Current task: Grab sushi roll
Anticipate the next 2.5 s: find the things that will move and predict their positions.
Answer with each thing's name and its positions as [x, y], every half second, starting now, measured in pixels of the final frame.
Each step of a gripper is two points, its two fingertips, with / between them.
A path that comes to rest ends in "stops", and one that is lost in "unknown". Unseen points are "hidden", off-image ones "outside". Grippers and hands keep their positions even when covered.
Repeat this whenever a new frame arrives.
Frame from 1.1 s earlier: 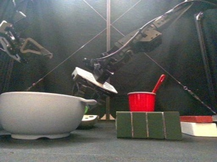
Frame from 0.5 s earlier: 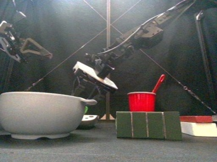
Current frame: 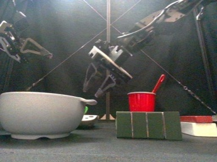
robot's right gripper: [82, 86]/[97, 94] [108, 83]/[119, 92] [130, 86]/[135, 96] [136, 87]/[140, 98] [139, 96]/[141, 105] [143, 112]/[145, 118]

